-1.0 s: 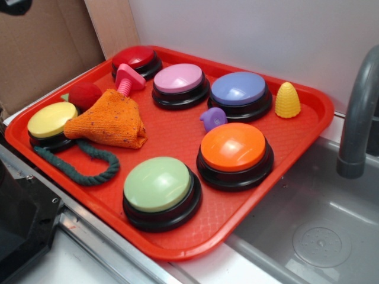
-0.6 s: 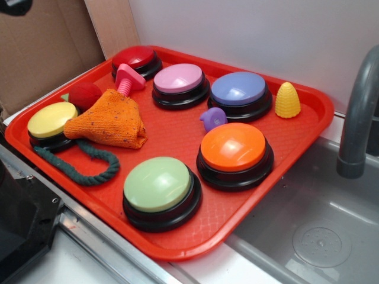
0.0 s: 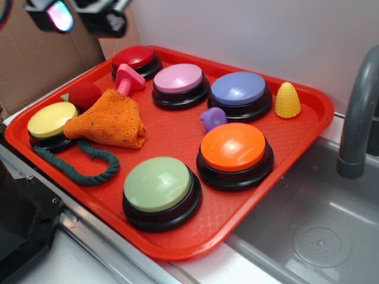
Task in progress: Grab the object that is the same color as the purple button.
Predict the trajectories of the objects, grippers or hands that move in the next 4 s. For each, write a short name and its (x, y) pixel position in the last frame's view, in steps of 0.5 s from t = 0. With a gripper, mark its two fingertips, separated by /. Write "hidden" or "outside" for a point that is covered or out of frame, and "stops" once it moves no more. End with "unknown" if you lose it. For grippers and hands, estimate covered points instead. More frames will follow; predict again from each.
small purple rubber duck: (214, 120) (214, 120) (214, 120) (213, 120) (209, 121) (206, 119) (197, 111) (169, 83) (128, 40)
robot's right gripper: (72, 33)/(114, 36) (162, 75)/(206, 75) (186, 102)/(229, 105) (188, 111)/(231, 116) (191, 114)/(233, 121) (198, 120)/(231, 124) (196, 118)/(223, 121) (168, 90)/(196, 94) (98, 24)/(126, 26)

